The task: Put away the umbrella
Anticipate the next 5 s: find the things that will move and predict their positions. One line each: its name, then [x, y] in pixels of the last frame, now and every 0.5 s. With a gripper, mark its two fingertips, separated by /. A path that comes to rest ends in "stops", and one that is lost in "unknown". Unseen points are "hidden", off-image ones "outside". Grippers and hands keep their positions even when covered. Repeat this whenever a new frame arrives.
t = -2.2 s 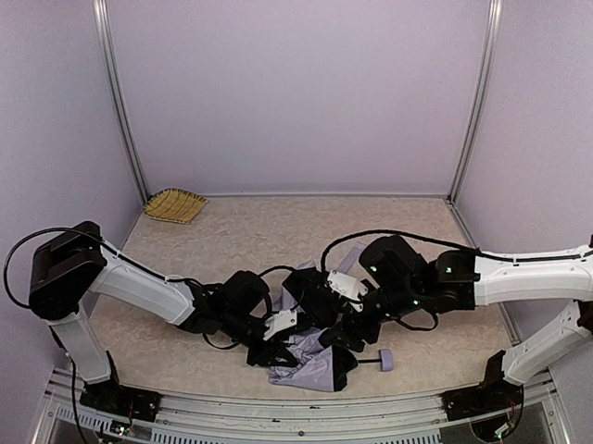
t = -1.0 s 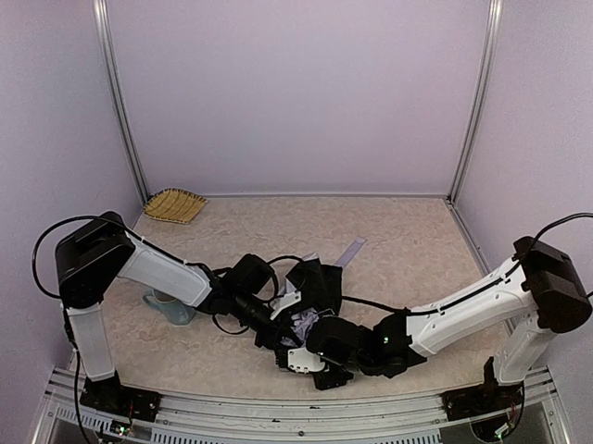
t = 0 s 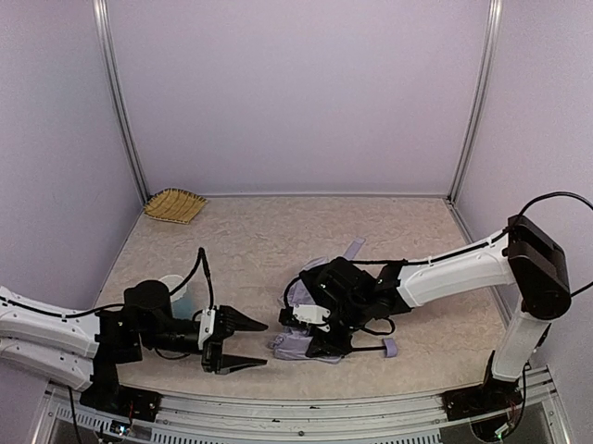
lavender and black folding umbrella: [320, 316] [318, 333] [318, 335] [317, 333] [313, 327] [313, 326] [312, 326] [313, 331] [316, 331] [328, 331] [337, 328]
robot's left gripper: [266, 326]/[266, 359] [295, 345]/[293, 376] [300, 348]/[300, 355] [299, 348]/[299, 349] [297, 343]/[297, 344] [297, 343]/[297, 344] [277, 305]/[279, 324] [275, 337]/[275, 369] [292, 336]/[292, 365] [310, 339]/[308, 360] [319, 344]/[317, 359]
robot's right gripper: [309, 358]/[310, 346] [305, 371]/[304, 364] [305, 366]/[304, 358] [322, 345]/[328, 325] [315, 368]/[320, 323] [310, 358]/[310, 332] [310, 357]/[310, 346] [309, 369]/[308, 362] [308, 365]/[307, 361] [316, 360]/[317, 348] [346, 322]/[357, 298]

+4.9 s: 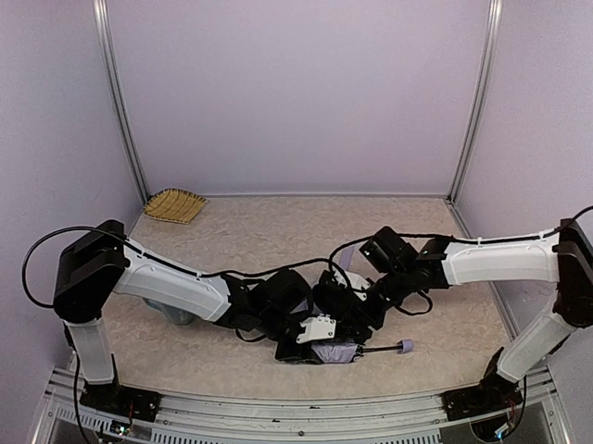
lavender and black folding umbrella: [338, 329] [334, 324] [332, 324] [329, 322] [319, 329] [319, 329] [321, 327] [330, 322] [333, 320] [332, 319] [327, 320]
robot's left gripper: [320, 345]/[317, 363] [318, 339]/[317, 350] [317, 338]/[316, 346] [313, 335]/[312, 345] [274, 316]/[275, 344] [279, 328]/[281, 361] [294, 337]/[294, 351] [311, 334]/[311, 346] [312, 335]/[312, 344] [311, 336]/[310, 344] [287, 318]/[290, 345]
robot's right gripper: [336, 336]/[345, 314] [335, 357]/[340, 320] [340, 356]/[339, 322] [330, 347]/[330, 335] [317, 362]/[317, 352] [309, 358]/[309, 352] [312, 357]/[311, 344] [339, 342]/[346, 315] [337, 349]/[342, 309] [329, 340]/[329, 324] [317, 338]/[317, 334]

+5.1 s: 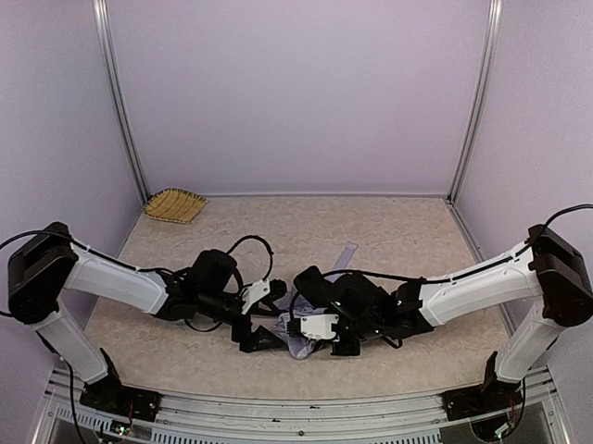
lavender and black folding umbrella: [326, 320] [326, 326] [327, 322] [338, 316] [337, 315] [329, 315] [326, 313] [324, 311] [322, 317] [320, 335] [326, 337]
robot's left gripper: [280, 314]/[283, 345] [279, 309]/[279, 350] [285, 297]/[288, 333] [313, 292]/[315, 309] [305, 298]/[307, 311] [300, 271]/[306, 288] [304, 301]/[310, 309] [303, 305]/[306, 313] [268, 260]/[275, 280] [295, 330]/[289, 369] [302, 336]/[300, 362]
robot's right gripper: [317, 341]/[317, 338] [327, 356]/[327, 356] [327, 355]/[327, 354] [337, 347]/[337, 347] [337, 344]/[337, 343] [325, 343]/[325, 342] [319, 339]/[320, 316] [318, 330]/[319, 313] [316, 334]/[316, 327] [312, 356]/[311, 353] [312, 356]/[311, 351]

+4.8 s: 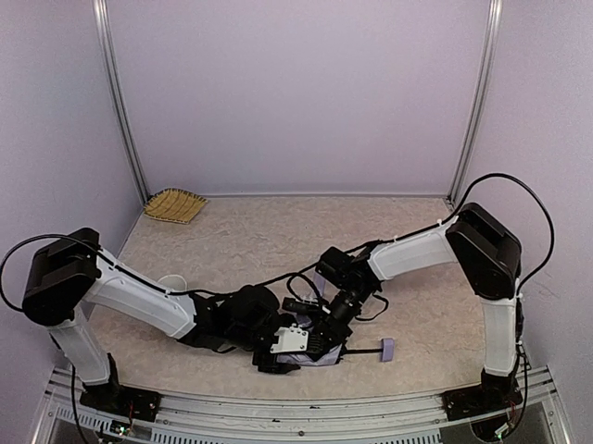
lavender and black folding umbrella: [321, 339] [334, 335] [335, 326] [334, 326] [329, 325] [324, 325] [324, 328] [324, 330] [328, 324] [334, 321] [335, 320]
robot's left gripper: [301, 334]/[298, 366] [310, 338]/[309, 354] [313, 337]/[312, 348] [313, 338]/[312, 347] [311, 336]/[308, 349] [269, 287]/[272, 318] [282, 326]/[281, 353] [300, 323]/[298, 350] [307, 325]/[307, 339] [315, 326]/[316, 337] [316, 328]/[316, 336]
robot's right gripper: [309, 357]/[308, 354] [331, 342]/[334, 332] [342, 339]/[347, 311] [328, 352]/[329, 322] [319, 346]/[320, 324] [314, 346]/[315, 334] [312, 351]/[311, 343] [310, 350]/[309, 344] [317, 340]/[320, 325] [343, 329]/[351, 298] [331, 346]/[332, 317]

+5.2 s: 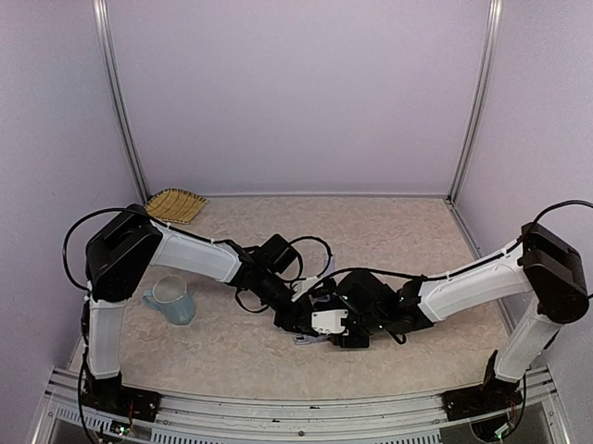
lavender and black folding umbrella: [335, 320] [329, 322] [325, 327] [323, 335] [331, 335] [335, 334] [335, 331] stops
robot's left gripper: [315, 329]/[315, 337] [289, 318]/[288, 348] [287, 314]/[284, 362] [301, 331]/[299, 354] [307, 335]/[306, 353] [314, 339]/[313, 352] [314, 339]/[313, 350] [313, 330]/[309, 355] [267, 269]/[276, 315] [297, 307]/[300, 343] [297, 319]/[299, 360]
robot's right gripper: [330, 338]/[330, 321] [319, 340]/[319, 326] [314, 346]/[314, 336] [314, 350]/[313, 345] [324, 339]/[328, 323] [355, 318]/[364, 289] [337, 353]/[338, 319] [327, 338]/[327, 329] [325, 343]/[325, 333] stops

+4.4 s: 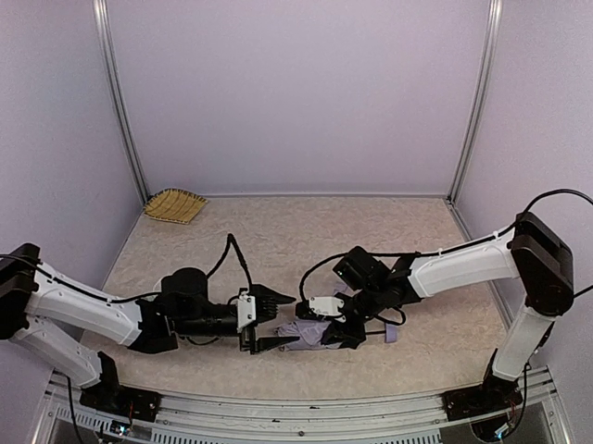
lavender and black folding umbrella: [329, 331] [331, 330] [333, 329] [332, 323] [319, 291] [313, 234] [309, 189] [307, 187] [307, 189] [301, 187] [324, 231]
robot's left gripper: [294, 300]/[297, 337] [295, 319]/[297, 361] [306, 327]/[304, 345] [310, 323]/[309, 331] [284, 300]/[286, 309] [270, 226]/[276, 237] [267, 194]/[273, 205] [265, 192]/[271, 204] [266, 195]/[272, 207] [264, 178]/[269, 190] [290, 241]/[292, 255]
robot's right gripper: [324, 344]/[324, 335] [324, 344]/[324, 336] [325, 341]/[325, 333] [331, 340]/[331, 323] [338, 313]/[345, 274] [348, 278]/[363, 240] [307, 302]/[320, 272] [303, 289]/[308, 282] [308, 279]/[308, 279] [295, 298]/[295, 298] [297, 166]/[297, 166]

